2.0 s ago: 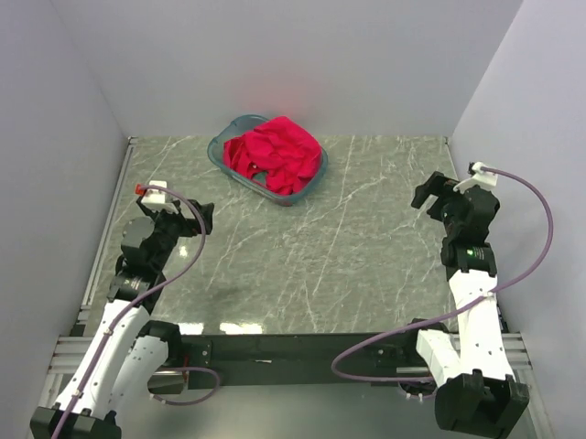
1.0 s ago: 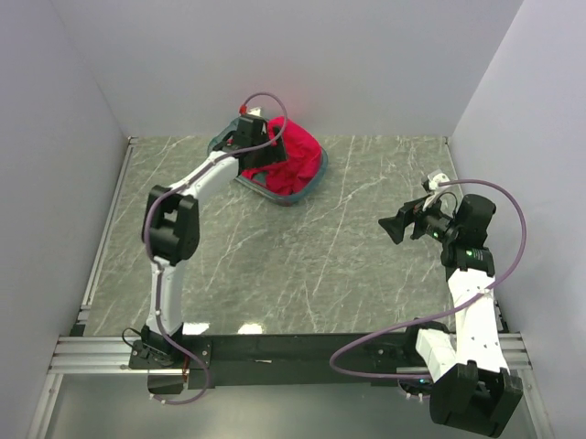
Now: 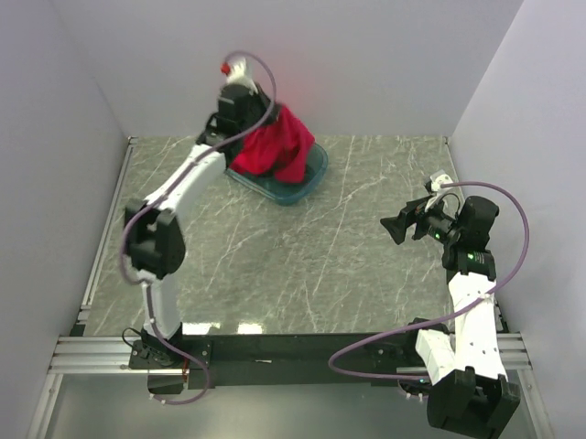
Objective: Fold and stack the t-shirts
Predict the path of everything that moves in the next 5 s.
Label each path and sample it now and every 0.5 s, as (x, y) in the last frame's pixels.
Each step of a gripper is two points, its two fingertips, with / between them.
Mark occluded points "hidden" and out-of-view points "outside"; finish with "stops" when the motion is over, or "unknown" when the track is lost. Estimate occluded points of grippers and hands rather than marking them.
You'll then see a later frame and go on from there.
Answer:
red t-shirt: (272, 143) (289, 124) (289, 187) (289, 226) (291, 243) (293, 243) (291, 242) (291, 242) (291, 242) (291, 242) (291, 249)
teal plastic bin: (267, 159) (267, 159) (267, 159) (267, 159) (267, 159) (267, 159) (267, 159) (267, 159) (268, 159) (270, 160) (315, 174)
robot's left gripper: (281, 106)/(281, 106) (279, 19)/(279, 19) (323, 118)/(323, 118) (314, 182)/(314, 182) (307, 200)/(309, 201) (260, 184)/(289, 197) (218, 215)/(250, 226) (199, 216)/(233, 223) stops
robot's right gripper: (382, 218)/(405, 204) (384, 218)/(408, 203) (388, 216)/(412, 203) (388, 217)/(413, 203) (389, 217)/(413, 204) (383, 225)/(404, 209) (346, 201)/(363, 184) (319, 160)/(342, 162) (316, 159)/(334, 162) (320, 166)/(326, 167) (362, 189)/(367, 192)

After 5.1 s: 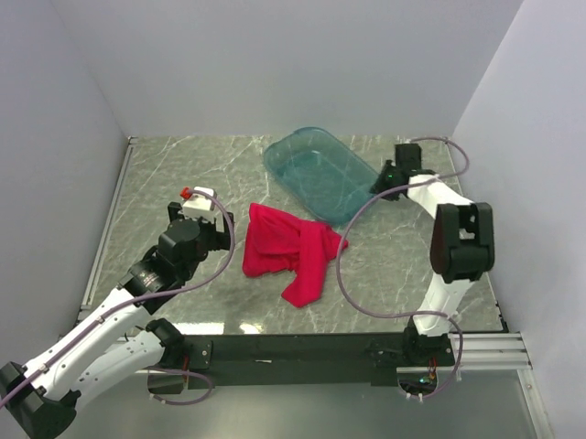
teal plastic bin: (322, 177) (392, 168) (416, 168) (415, 170) (416, 170) (418, 170) (419, 170) (424, 168) stops
robot's left gripper: (198, 215)/(232, 221) (198, 215)/(232, 221) (199, 215)/(232, 221) (199, 215)/(232, 221) (199, 215)/(233, 222) (199, 214)/(232, 221) (200, 215)/(233, 222) (203, 216)/(236, 223) (235, 234)/(262, 232) (250, 253)/(267, 244) (261, 247)/(264, 245)
robot's right gripper: (372, 191)/(377, 194) (434, 196)/(438, 200) (456, 200)/(460, 204) (456, 196)/(465, 206) (454, 183)/(470, 189) (367, 176)/(382, 171) (381, 185)/(392, 183) (387, 176)/(405, 173) (350, 219)/(359, 201) (327, 249)/(332, 232) (306, 243)/(318, 228)

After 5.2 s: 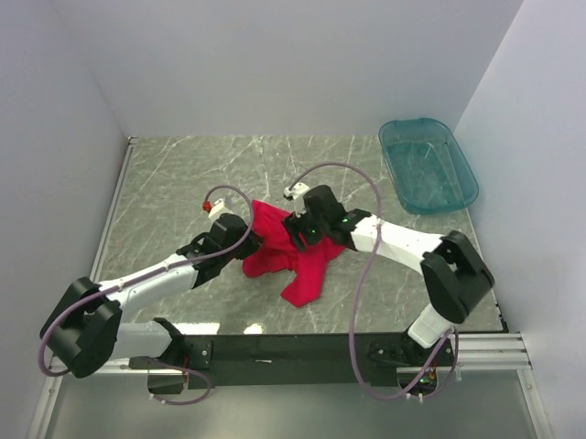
red t-shirt: (291, 250) (288, 242) (285, 232) (273, 206) (259, 179) (254, 190) (253, 222) (266, 244) (269, 249) stops
robot's left gripper: (261, 240)/(262, 239) (256, 234)/(256, 234) (235, 199)/(235, 199) (197, 147)/(197, 147) (159, 129)/(159, 129) (131, 133)/(131, 133) (161, 110)/(162, 110) (224, 174)/(241, 166) (212, 163)/(232, 155) (213, 246)/(229, 235) (212, 255)/(228, 243)
robot's right gripper: (292, 242)/(308, 229) (313, 228)/(315, 226) (358, 215)/(358, 215) (381, 162)/(381, 162) (390, 137)/(390, 137) (400, 140)/(400, 140) (393, 151)/(393, 151) (360, 192)/(370, 195) (359, 204)/(374, 195) (358, 248)/(369, 238) (355, 246)/(368, 239)

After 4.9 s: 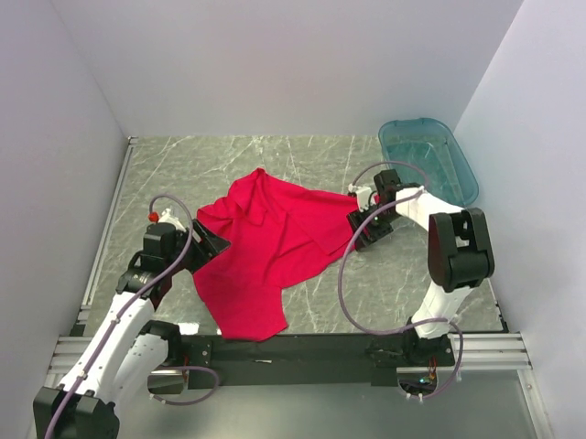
red t-shirt: (269, 249) (269, 249) (264, 248) (262, 247) (262, 247) (262, 247) (270, 248) (285, 252) (292, 257) stops
robot's left gripper: (213, 255)/(228, 243) (212, 254)/(227, 242) (212, 254)/(227, 242) (213, 254)/(228, 243) (213, 257)/(228, 245) (213, 257)/(228, 245) (213, 257)/(228, 245) (214, 258)/(229, 245) (210, 238)/(226, 226) (220, 213)/(234, 206) (238, 208)/(248, 203)
robot's right gripper: (356, 249)/(370, 242) (353, 232)/(353, 232) (308, 208)/(317, 203) (339, 216)/(349, 211) (341, 204)/(354, 202) (342, 205)/(345, 205) (366, 214)/(366, 214) (416, 283)/(416, 283) (428, 283)/(430, 282) (398, 269)/(407, 257) (349, 237)/(355, 228)

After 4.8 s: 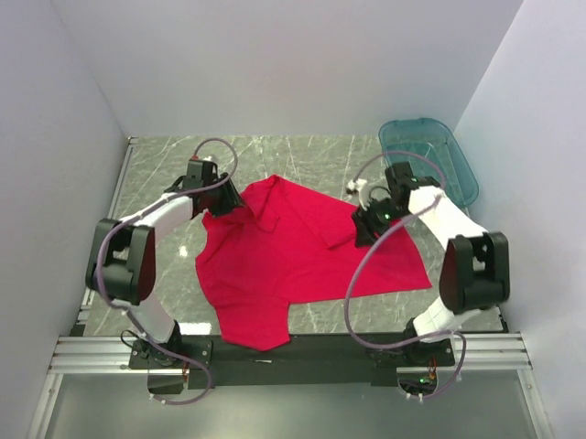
red t-shirt: (293, 258) (293, 258) (293, 257) (293, 255) (293, 255) (293, 255) (293, 254) (291, 247) (288, 232) (288, 229) (288, 227)
robot's left gripper: (233, 210)/(244, 205) (248, 202)/(256, 198) (254, 187)/(254, 187) (251, 162)/(251, 162) (249, 163)/(249, 163) (242, 163)/(242, 163) (242, 163)/(242, 163) (237, 139)/(237, 139) (234, 129)/(234, 129) (234, 122)/(234, 122) (226, 126)/(234, 116)
robot's right gripper: (356, 246)/(362, 236) (344, 236)/(351, 228) (343, 235)/(351, 227) (339, 234)/(345, 225) (332, 255)/(335, 241) (324, 244)/(329, 231) (326, 239)/(327, 239) (333, 188)/(333, 188) (351, 145)/(351, 145) (360, 135)/(360, 135) (347, 158)/(367, 153)

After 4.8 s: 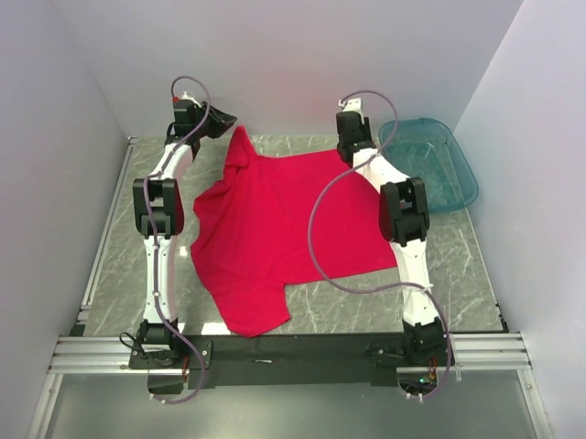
red t-shirt: (288, 227) (288, 227) (288, 227) (288, 227) (288, 227) (288, 227) (282, 225) (277, 224) (279, 226) (286, 234) (292, 242)
robot's left gripper: (232, 123)/(235, 118) (208, 146)/(221, 137) (196, 190)/(210, 185) (203, 193)/(219, 191) (210, 192)/(226, 191) (204, 190)/(204, 190) (185, 180)/(185, 180) (160, 182)/(179, 176) (173, 189)/(189, 179) (188, 232)/(202, 221) (193, 233)/(205, 222)
robot's right gripper: (357, 142)/(369, 141) (317, 184)/(330, 170) (327, 237)/(336, 223) (330, 236)/(339, 222) (332, 237)/(341, 224) (334, 239)/(343, 226) (356, 274)/(363, 258) (365, 268)/(372, 251) (366, 264)/(369, 248) (369, 259)/(369, 259) (389, 295)/(389, 294)

